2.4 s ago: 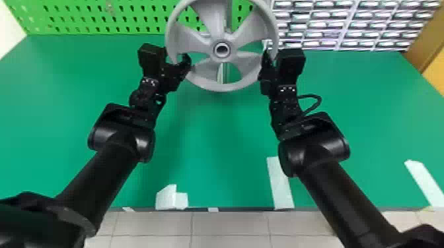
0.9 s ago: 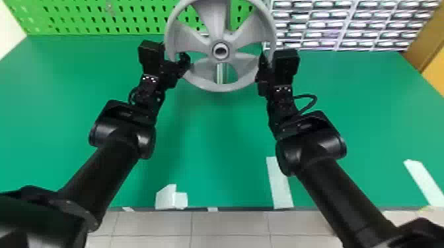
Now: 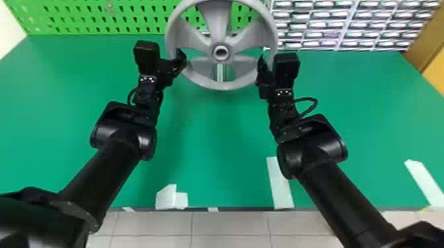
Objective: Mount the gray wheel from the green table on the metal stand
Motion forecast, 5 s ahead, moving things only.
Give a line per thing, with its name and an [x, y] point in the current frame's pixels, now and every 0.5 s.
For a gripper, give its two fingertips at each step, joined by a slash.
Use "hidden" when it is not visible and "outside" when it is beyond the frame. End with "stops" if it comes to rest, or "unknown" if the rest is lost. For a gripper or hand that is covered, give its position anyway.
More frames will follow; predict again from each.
robot's left gripper: [149, 40]/[176, 44] [148, 42]/[177, 46] [153, 43]/[182, 48] [157, 43]/[187, 49] [157, 43]/[189, 49] [156, 43]/[190, 49] [151, 45]/[185, 52] [143, 50]/[178, 56] [142, 57]/[178, 62] [136, 65]/[173, 70] [127, 76]/[164, 78]
robot's right gripper: [270, 53]/[280, 52] [270, 54]/[283, 54] [268, 55]/[285, 54] [266, 56]/[285, 55] [263, 57]/[288, 55] [260, 57]/[291, 56] [260, 60]/[292, 59] [260, 61]/[294, 60] [259, 62]/[293, 61] [257, 65]/[292, 63] [261, 69]/[296, 68]

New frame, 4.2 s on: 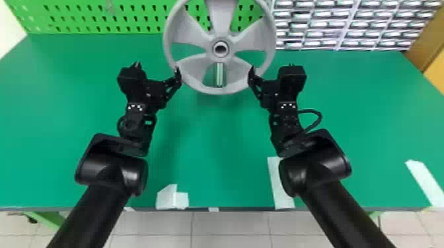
robot's left gripper: [141, 59]/[177, 64] [132, 70]/[168, 73] [126, 78]/[163, 80] [120, 84]/[156, 86] [115, 82]/[151, 84] [112, 82]/[149, 85] stops
robot's right gripper: [257, 62]/[292, 61] [258, 66]/[293, 65] [263, 73]/[298, 72] [272, 82]/[306, 80] [274, 85]/[309, 83] [275, 88]/[309, 85] stops

